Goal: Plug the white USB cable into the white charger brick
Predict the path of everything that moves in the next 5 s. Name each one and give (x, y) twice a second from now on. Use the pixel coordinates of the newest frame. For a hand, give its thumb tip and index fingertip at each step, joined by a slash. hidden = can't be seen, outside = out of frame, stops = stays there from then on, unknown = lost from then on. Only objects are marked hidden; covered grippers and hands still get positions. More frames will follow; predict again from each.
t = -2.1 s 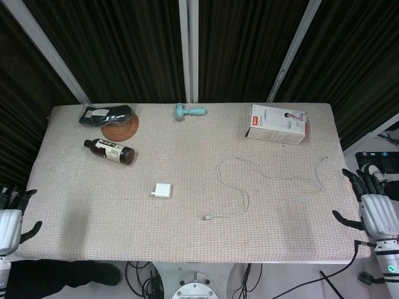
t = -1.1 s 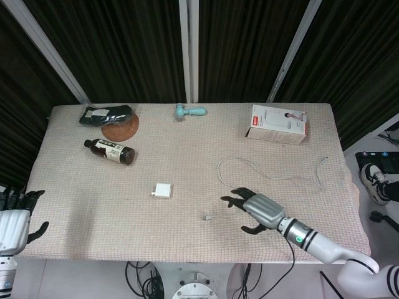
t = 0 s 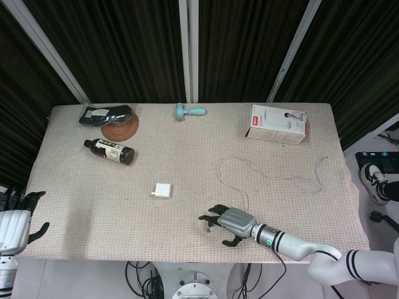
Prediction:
white USB cable: (262, 178) (262, 178) (262, 178) (262, 178) (262, 178) (262, 178) (262, 178) (263, 178) (264, 177) (266, 175) (269, 173)
left robot hand: (48, 223)/(45, 192) (49, 223)/(46, 192) (50, 224)/(47, 193) (50, 225)/(47, 194) (50, 225)/(47, 194) (50, 225)/(47, 194) (50, 225)/(47, 194) (55, 220)/(55, 189) (78, 208)/(84, 179) (111, 197)/(122, 169) (141, 199)/(152, 175)
right robot hand: (223, 242)/(199, 218) (225, 234)/(207, 218) (221, 232)/(209, 222) (219, 234)/(209, 225) (219, 233)/(209, 225) (219, 233)/(209, 225) (218, 233)/(209, 225) (219, 226)/(212, 221) (226, 212)/(221, 206) (238, 194)/(233, 187) (251, 178)/(247, 172)

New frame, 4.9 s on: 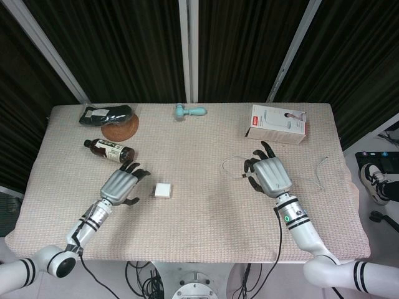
white charger brick: (163, 191) (163, 191) (163, 191) (163, 191) (163, 191) (157, 185) (158, 175) (167, 170) (171, 168) stops
white USB cable: (269, 173) (270, 173) (270, 173) (270, 173) (270, 173) (267, 173) (261, 172) (257, 171) stops
left robot hand: (138, 199)/(150, 174) (153, 199)/(163, 178) (156, 198)/(165, 180) (158, 200)/(167, 182) (159, 199)/(166, 181) (155, 194)/(160, 176) (156, 185)/(159, 166) (165, 181)/(168, 161) (170, 179)/(172, 160) stops
right robot hand: (250, 178)/(246, 172) (256, 178)/(252, 171) (257, 178)/(253, 172) (257, 179)/(254, 173) (257, 178)/(254, 173) (242, 178)/(238, 173) (210, 177)/(206, 171) (195, 173)/(191, 167) (190, 170)/(187, 165) stops

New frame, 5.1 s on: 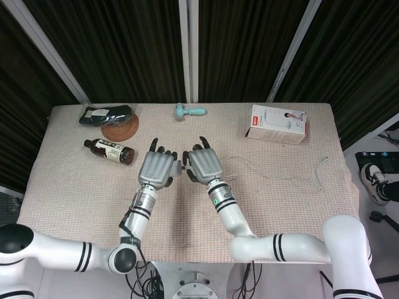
white charger brick: (174, 168) (175, 167) (174, 166) (174, 166) (173, 166) (174, 166) (174, 166) (172, 168) (162, 177) (164, 183) (164, 183)
left robot hand: (171, 178)/(175, 159) (172, 177)/(176, 158) (173, 176)/(176, 158) (173, 176)/(176, 157) (172, 175)/(175, 157) (172, 175)/(175, 157) (172, 175)/(176, 157) (170, 177)/(174, 159) (158, 183)/(163, 164) (132, 184)/(136, 155) (57, 196)/(52, 165)
right robot hand: (188, 170)/(185, 165) (187, 170)/(184, 165) (186, 169)/(184, 164) (186, 170)/(183, 162) (188, 171)/(184, 156) (189, 167)/(187, 163) (188, 168)/(186, 162) (196, 170)/(193, 154) (229, 170)/(227, 131) (265, 173)/(267, 134) (320, 189)/(329, 151)

